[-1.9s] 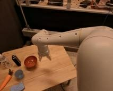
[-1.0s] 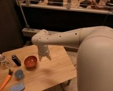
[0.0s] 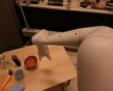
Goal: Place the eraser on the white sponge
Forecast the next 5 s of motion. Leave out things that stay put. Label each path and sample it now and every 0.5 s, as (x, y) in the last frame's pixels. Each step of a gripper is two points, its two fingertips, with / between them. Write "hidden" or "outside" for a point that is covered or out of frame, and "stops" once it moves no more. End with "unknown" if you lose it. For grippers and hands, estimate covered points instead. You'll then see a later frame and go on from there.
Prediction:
robot's right gripper: (39, 60)/(50, 59) (39, 60)/(50, 59) (39, 60)/(50, 59) (39, 60)/(50, 59) (39, 60)/(50, 59) (36, 60)/(47, 58) (24, 60)/(36, 57) (12, 62)/(24, 56) (6, 62)/(18, 54) (1, 61)/(14, 54) (2, 58)/(14, 52)

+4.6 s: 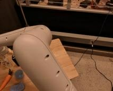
black eraser: (17, 61) hidden hidden hidden (17, 61) (16, 61) (16, 61) (17, 59) (20, 58) (21, 64) (22, 70)
robot's right gripper: (1, 61)/(13, 54) (2, 58)/(15, 52) (5, 59)/(16, 54) (6, 59)/(17, 54) (8, 60)/(19, 55) (8, 62)/(17, 58) (12, 61)/(16, 59) (13, 58)/(17, 56) (16, 57)/(21, 54) (17, 63)/(21, 60) (17, 68)/(21, 64)

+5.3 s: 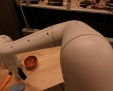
black eraser: (22, 74) (19, 80) (15, 83) (13, 83) (13, 83) (15, 83) (15, 84) (15, 85) (15, 85) stops
robot's right gripper: (17, 73)/(21, 69) (13, 81)/(16, 75) (7, 85)/(11, 80) (5, 86)/(8, 80) (7, 84)/(10, 79) (9, 84)/(12, 79) (9, 86)/(11, 81) (8, 88)/(11, 82) (8, 88)/(10, 82) (8, 87)/(11, 82) (8, 90)/(12, 80)

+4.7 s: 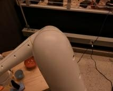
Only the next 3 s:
robot's right gripper: (9, 87)/(11, 81) outside/(13, 78) outside/(14, 75) outside/(14, 75) outside/(12, 74) outside/(6, 62) (2, 66)/(16, 53)

